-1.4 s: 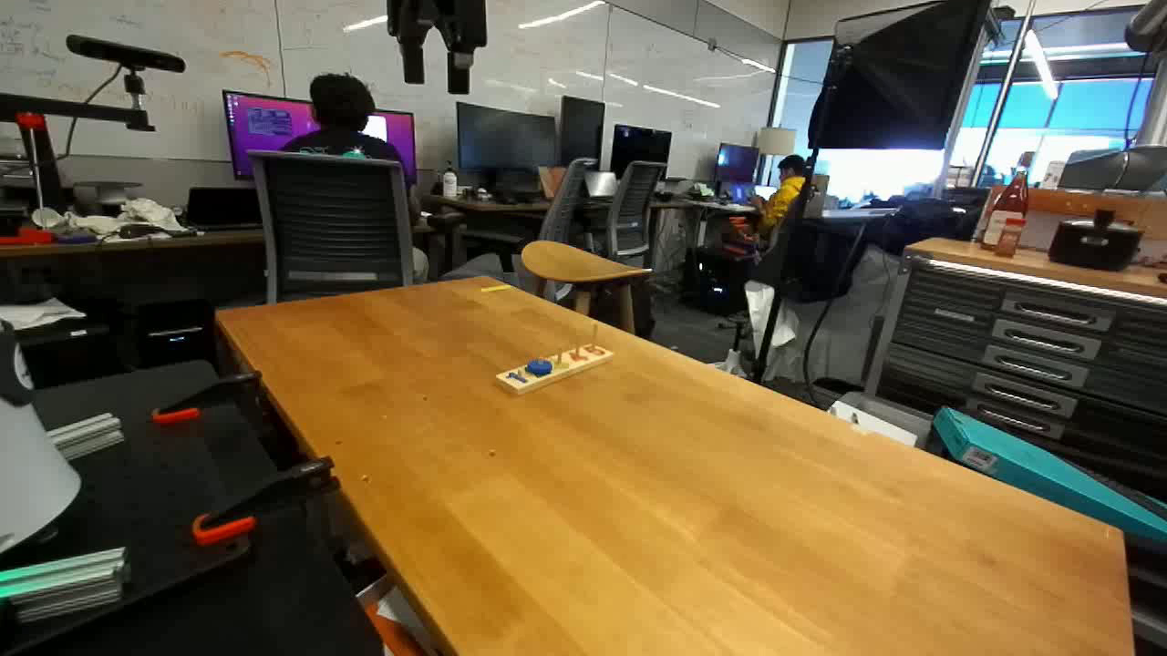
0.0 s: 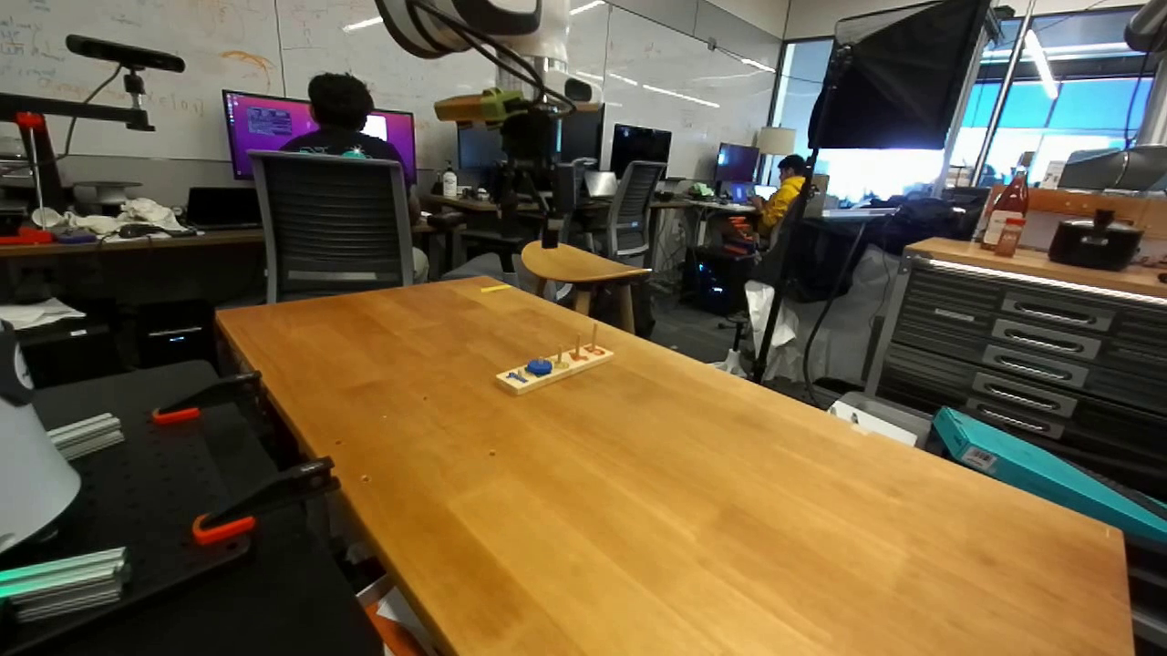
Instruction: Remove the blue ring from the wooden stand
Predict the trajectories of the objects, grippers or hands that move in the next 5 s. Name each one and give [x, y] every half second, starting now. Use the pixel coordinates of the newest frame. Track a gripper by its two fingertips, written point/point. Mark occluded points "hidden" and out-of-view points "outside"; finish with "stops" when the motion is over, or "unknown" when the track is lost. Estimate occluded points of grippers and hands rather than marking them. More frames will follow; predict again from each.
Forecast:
blue ring: [538, 366] [538, 366] [538, 366] [538, 366] [538, 366] [538, 365] [539, 363] [531, 333] [507, 340] [499, 354] [498, 363]
gripper: [549, 248]/[510, 239] [580, 318]/[542, 305] [555, 369]/[518, 352] [548, 368]/[512, 352] [549, 371]/[518, 357] [546, 372]/[528, 364] [547, 370]/[531, 362] [541, 338]/[524, 332] [514, 344]/[497, 337] [513, 351]/[483, 338] [543, 265]/[507, 255]

